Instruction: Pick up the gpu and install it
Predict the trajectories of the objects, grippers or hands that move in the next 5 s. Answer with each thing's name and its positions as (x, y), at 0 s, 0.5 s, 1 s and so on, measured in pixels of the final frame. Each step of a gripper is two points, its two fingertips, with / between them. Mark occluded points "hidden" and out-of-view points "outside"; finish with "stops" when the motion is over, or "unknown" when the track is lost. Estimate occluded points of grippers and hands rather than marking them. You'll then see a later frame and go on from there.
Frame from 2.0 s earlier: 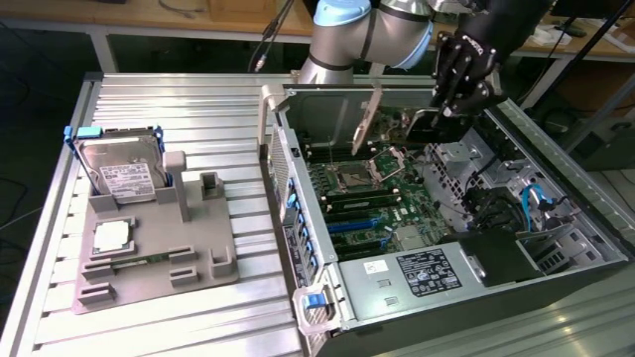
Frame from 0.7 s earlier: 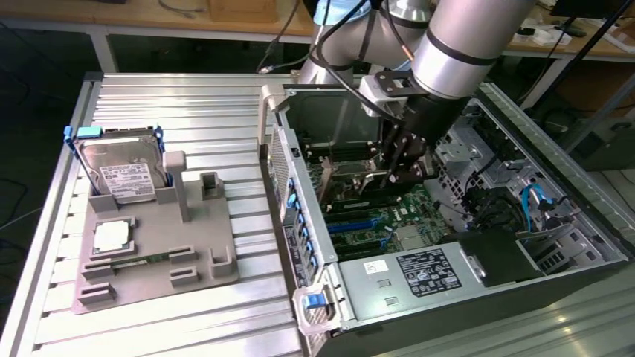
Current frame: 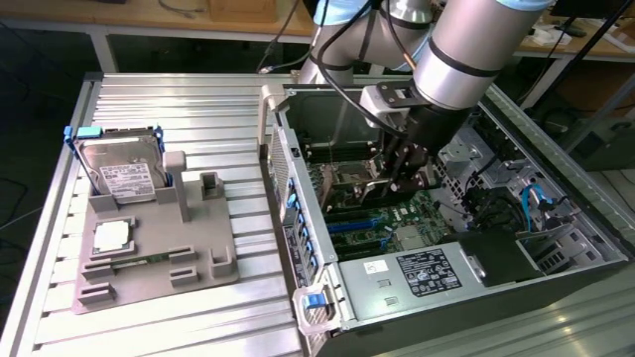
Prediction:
graphics card: (380, 188) (379, 191) (379, 193) (378, 194) (378, 194) (378, 195) (377, 197) (375, 199) (374, 200) stops
gripper: (384, 184)/(388, 193) (383, 186)/(387, 195) (381, 188)/(385, 197) (381, 188)/(385, 197) (380, 189)/(384, 198) (380, 190)/(384, 199) (379, 191)/(383, 200) (379, 192)/(383, 201) (377, 193)/(381, 202) (376, 196)/(380, 205) (373, 199)/(377, 208)

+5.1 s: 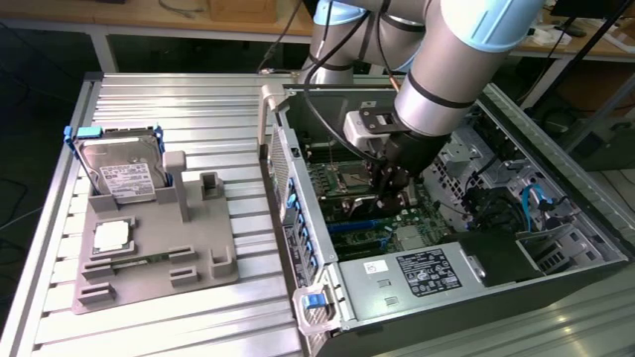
gripper: (372, 199)/(376, 208) (370, 201)/(373, 210) (369, 201)/(372, 210) (367, 201)/(370, 210) (365, 202)/(368, 211) (364, 203)/(367, 212) stops

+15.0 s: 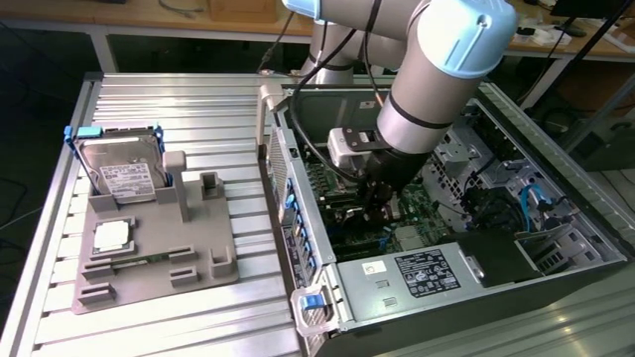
gripper: (359, 206)/(364, 219) (362, 201)/(366, 214) (364, 195)/(369, 208) (365, 191)/(371, 205) (364, 191)/(369, 204) (364, 191)/(369, 204) (363, 191)/(368, 205) (364, 193)/(367, 202) stops

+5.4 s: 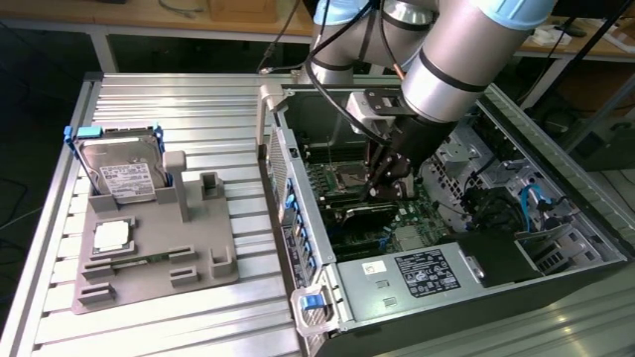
gripper: (367, 197)/(367, 197) (368, 195)/(368, 196) (363, 194)/(363, 194) (357, 192)/(358, 192) (352, 191)/(352, 191) (347, 194)/(347, 194) (341, 191)/(341, 191) (336, 190)/(336, 190) (332, 192)/(332, 192) (328, 191)/(328, 191) (324, 189)/(324, 189)

